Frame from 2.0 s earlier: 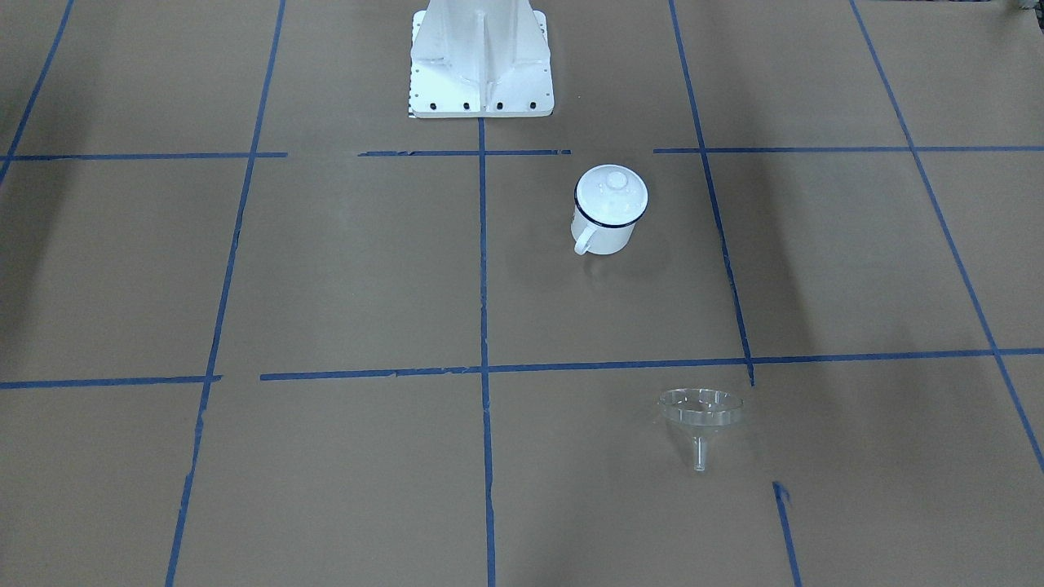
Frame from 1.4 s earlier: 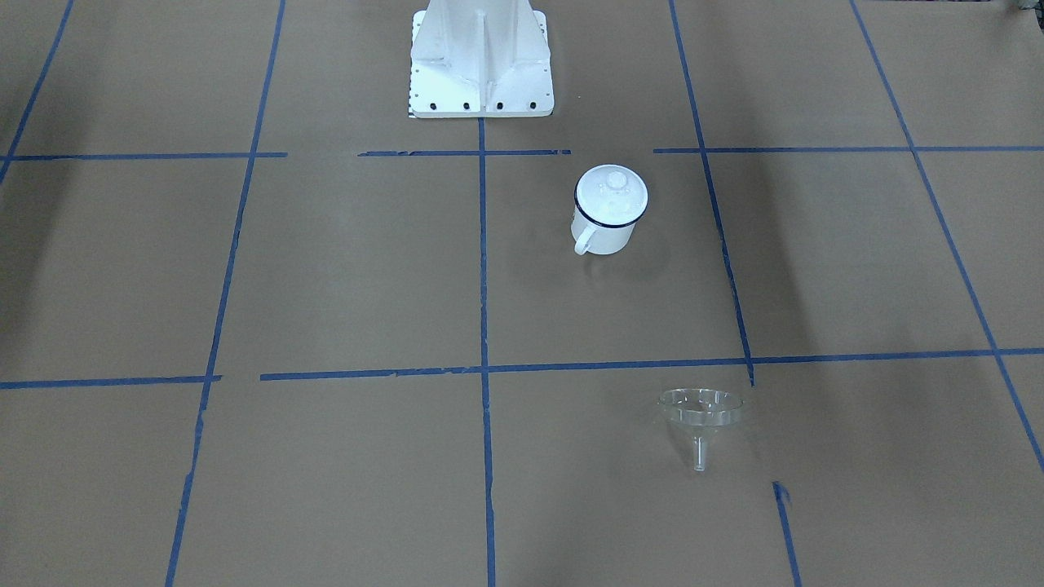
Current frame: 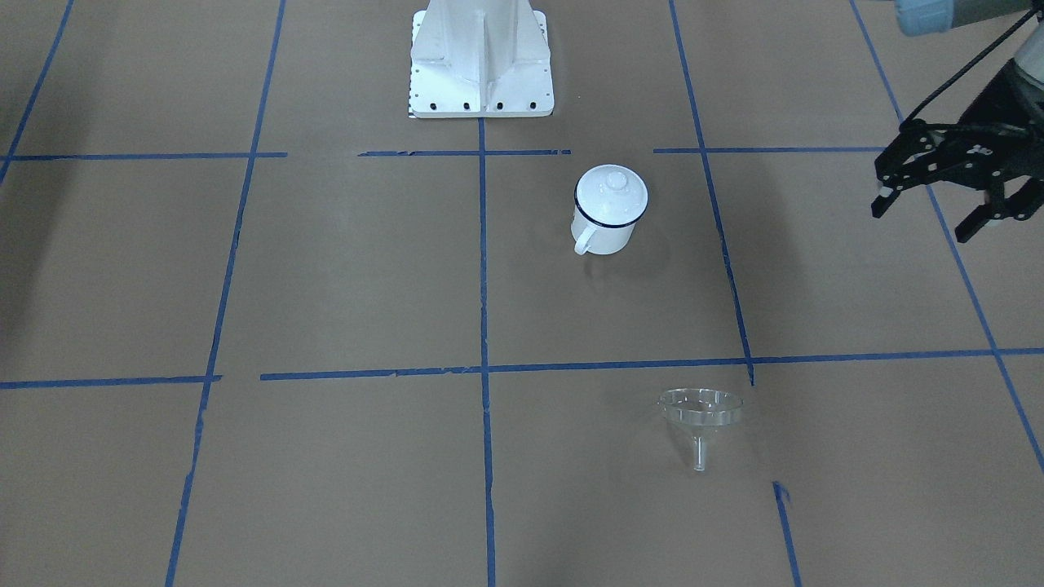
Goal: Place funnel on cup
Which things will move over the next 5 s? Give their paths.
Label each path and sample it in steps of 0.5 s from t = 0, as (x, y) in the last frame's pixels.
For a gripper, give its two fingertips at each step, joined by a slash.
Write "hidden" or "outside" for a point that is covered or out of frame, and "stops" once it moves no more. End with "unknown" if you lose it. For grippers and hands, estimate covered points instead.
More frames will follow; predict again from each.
white round lid: (612, 192) (612, 192) (612, 192) (612, 192) (616, 189) (621, 185) (625, 182) (650, 202) (680, 229) (700, 250) (696, 256)
robot's left gripper: (957, 237)/(878, 214) (782, 213)/(715, 203) (689, 190)/(628, 188) (655, 191)/(602, 190) (642, 188)/(596, 187) (634, 189)/(602, 188) (638, 178)/(615, 177) (689, 179)/(665, 178) (713, 211)/(689, 209) (721, 252)/(699, 250) (721, 267)/(700, 264)

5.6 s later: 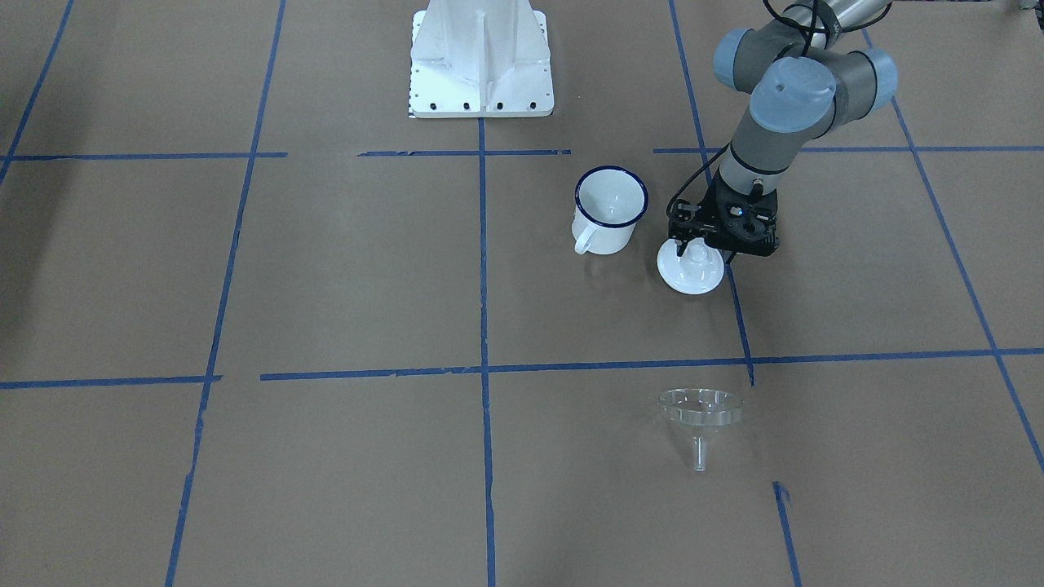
clear funnel: (701, 419) (701, 419) (701, 419) (701, 419) (701, 419) (712, 419) (734, 419) (755, 419) (747, 362) (726, 279) (705, 196)
robot's left gripper: (722, 262)/(684, 255) (774, 282)/(713, 278) (757, 310)/(708, 327) (706, 364)/(674, 393) (695, 384)/(667, 412) (707, 411)/(683, 439) (711, 440)/(706, 447) (735, 442)/(732, 446) (785, 350)/(781, 352) (780, 229)/(774, 230) (688, 174)/(680, 175)

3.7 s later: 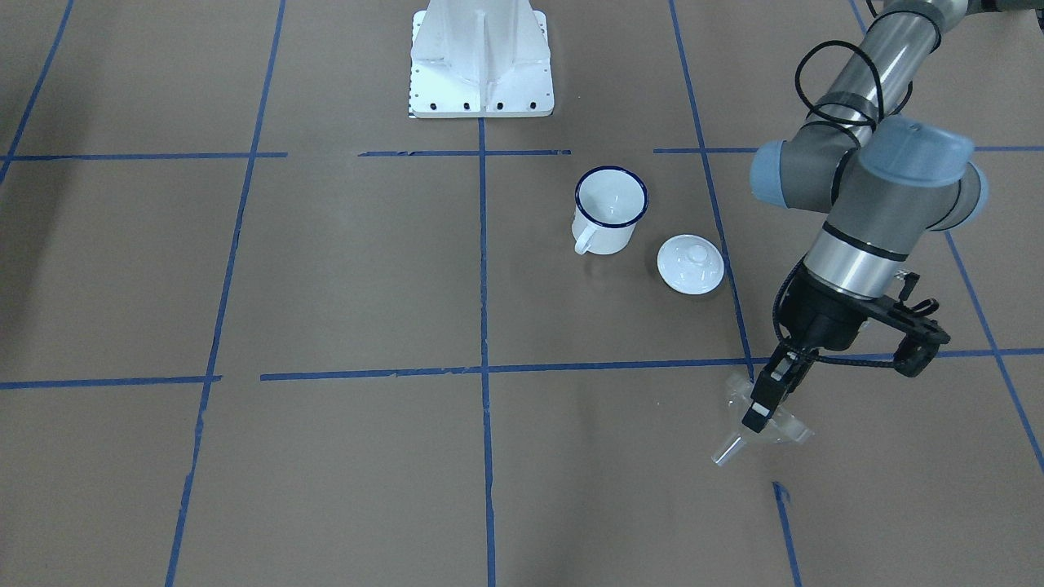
clear funnel: (762, 419) (741, 336) (720, 253) (699, 169) (664, 162) (640, 169) (629, 180) (617, 192) stops
robot's left gripper: (751, 426)/(748, 430) (795, 312)/(790, 314) (749, 199)/(742, 200) (667, 169)/(659, 171) (622, 169)/(615, 171) (609, 182)/(602, 184) (611, 188)/(577, 197) (616, 177)/(558, 190) (663, 176)/(593, 187) (795, 229)/(711, 227) (1004, 289)/(914, 275)

